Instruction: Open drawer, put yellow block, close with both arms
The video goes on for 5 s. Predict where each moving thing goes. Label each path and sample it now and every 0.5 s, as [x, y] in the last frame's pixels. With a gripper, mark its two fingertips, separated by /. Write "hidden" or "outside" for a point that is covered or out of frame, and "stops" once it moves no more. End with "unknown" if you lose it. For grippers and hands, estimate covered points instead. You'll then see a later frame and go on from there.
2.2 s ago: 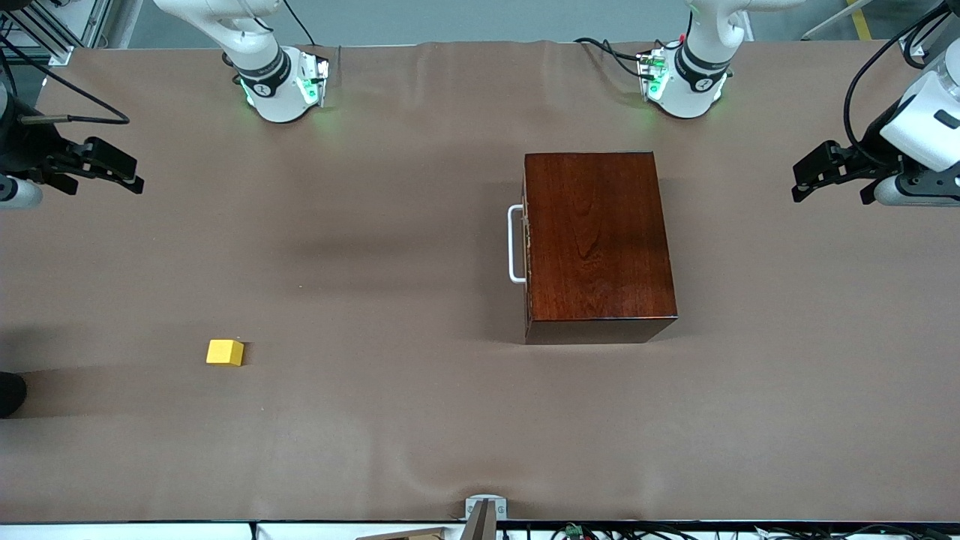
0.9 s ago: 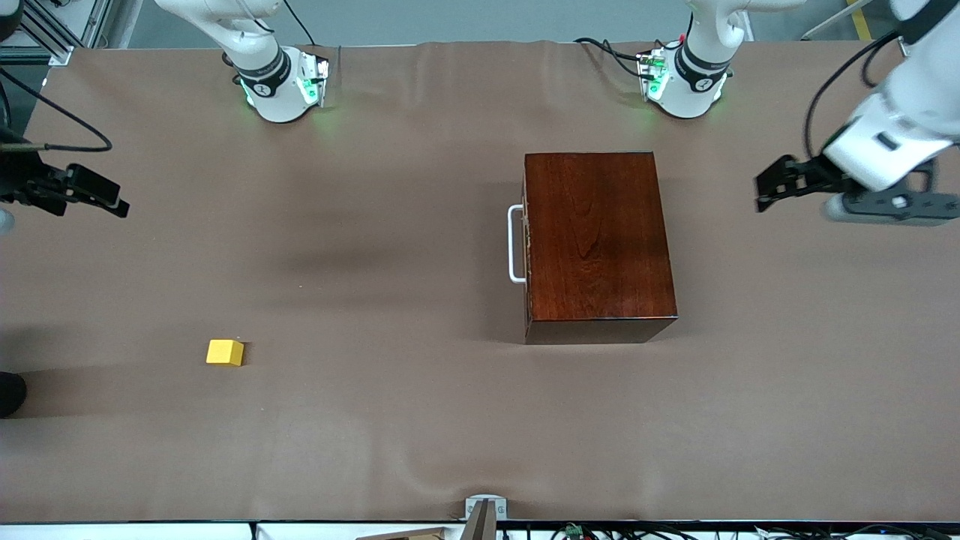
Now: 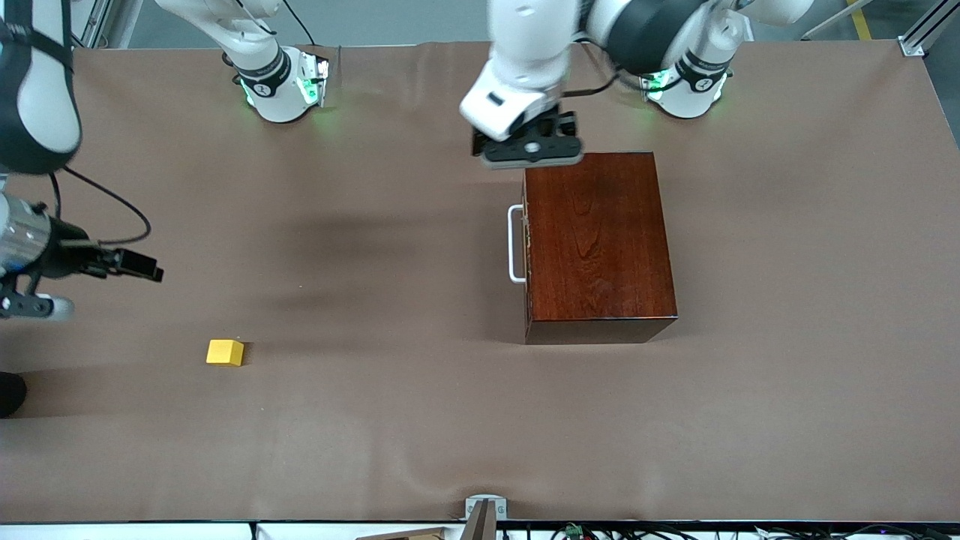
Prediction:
yellow block: [225, 353] [225, 353] [225, 353] [225, 353] [225, 353] [225, 353] [224, 355] [215, 356] [185, 337] [176, 313] [165, 298]
wooden drawer with white handle: [582, 247] [582, 247] [582, 247] [582, 247] [582, 247] [580, 247] [571, 247] [556, 247] [533, 247] [516, 247] [512, 247]
robot's left gripper: [492, 166]/[547, 162] [459, 195]/[506, 186] [464, 221]/[506, 215] [471, 230]/[512, 229] [477, 235]/[516, 236] [472, 238]/[511, 240] [462, 245]/[502, 243] [441, 250]/[482, 247] [424, 249]/[466, 248] [402, 245]/[444, 247] [387, 242]/[431, 245]
robot's right gripper: [110, 274]/[160, 277] [145, 323]/[190, 327] [176, 343]/[217, 347] [184, 352]/[226, 354] [200, 356]/[239, 359] [204, 353]/[244, 355] [213, 351]/[238, 353] [203, 354]/[227, 356] [166, 333]/[193, 333] [161, 311]/[188, 312] [150, 293]/[176, 294]

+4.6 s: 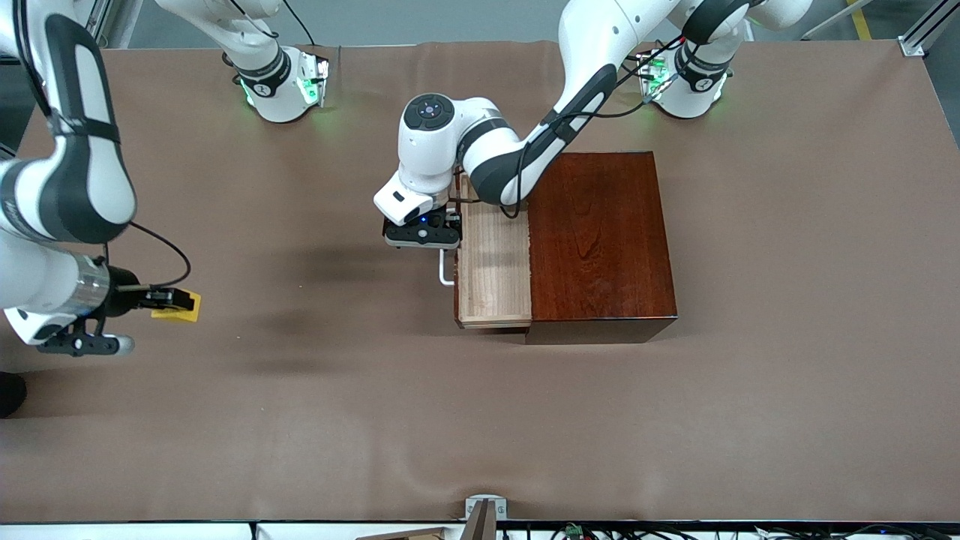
yellow block: [175, 307] [162, 295] [191, 295] [305, 268] [372, 248] [409, 239] [444, 240] [467, 239] [483, 240] [495, 248] [495, 252]
robot's left gripper: [399, 245]/[442, 247] [386, 242]/[430, 246] [459, 238]/[513, 228] [656, 226]/[715, 212] [745, 211]/[804, 202] [770, 217]/[831, 217] stops
robot's right gripper: [163, 304]/[190, 305] [150, 293]/[177, 294] [177, 292]/[204, 291] [300, 264]/[330, 266] [361, 234]/[388, 245] [401, 223]/[424, 240] [438, 224]/[455, 246] [465, 222]/[476, 245] [480, 229]/[486, 254] [495, 240]/[499, 264] [497, 235]/[503, 268]

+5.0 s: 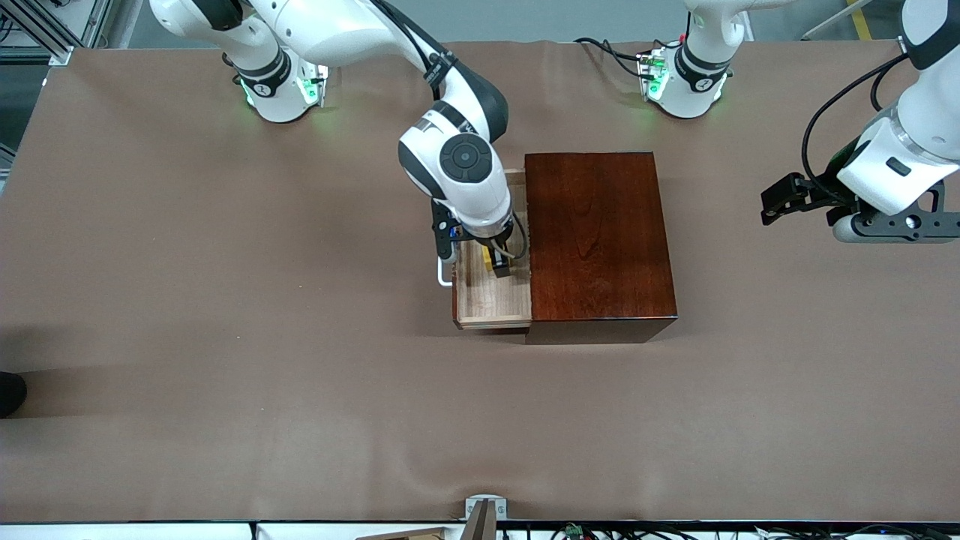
robot's left gripper: [766, 220]/[827, 220] [766, 220]/[827, 220] [765, 220]/[825, 220] [764, 220]/[825, 221] [743, 215]/[804, 219] [636, 170]/[697, 190] [504, 91]/[547, 125] [432, 132]/[453, 172] [426, 194]/[430, 235] [439, 223]/[437, 262] [447, 230]/[446, 269]
robot's right gripper: [497, 233]/[503, 268] [501, 232]/[508, 273] [473, 244]/[481, 287] [403, 270]/[415, 315] [321, 270]/[343, 314] [230, 270]/[262, 307] [150, 260]/[190, 286] [107, 241]/[157, 254] [102, 220]/[164, 219] [89, 207]/[153, 201] [86, 203]/[149, 199]

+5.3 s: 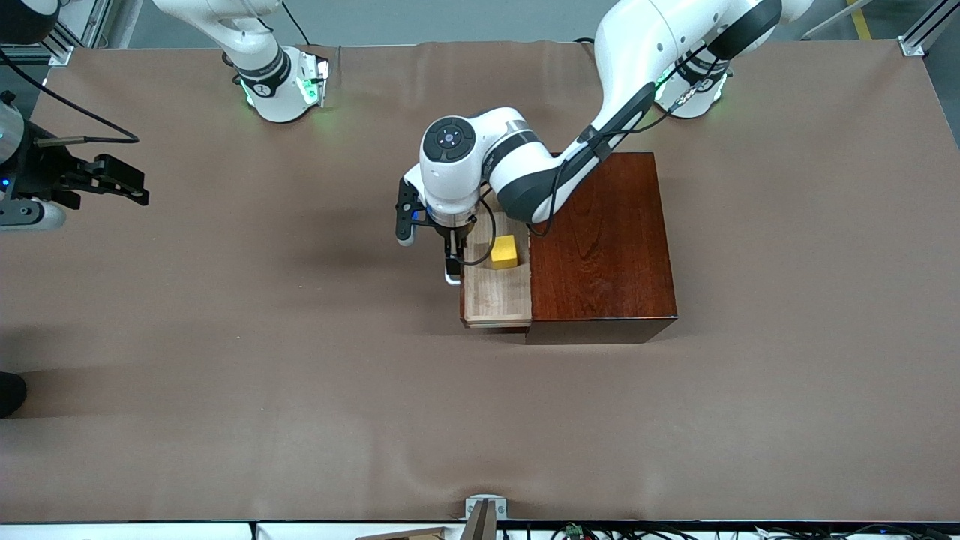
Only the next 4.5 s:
yellow block: [504, 251] [526, 249] hidden hidden hidden hidden hidden hidden hidden hidden
wooden drawer with white handle: [519, 247] [550, 247] [582, 247] stops
robot's left gripper: [455, 228]/[454, 267] [491, 223]/[490, 264] [520, 224]/[518, 265] [515, 226]/[514, 267] [484, 227]/[500, 266] [582, 228]/[629, 263] [681, 220]/[746, 242] [726, 204]/[791, 207] [777, 213]/[837, 210] [792, 197]/[853, 195]
robot's right gripper: [82, 203]/[145, 199] [78, 203]/[140, 200] [79, 203]/[141, 200] [79, 203]/[141, 200] [79, 203]/[140, 200] [76, 203]/[138, 201] [75, 203]/[137, 201] [74, 205]/[136, 203] [72, 198]/[136, 195] [69, 187]/[133, 183]

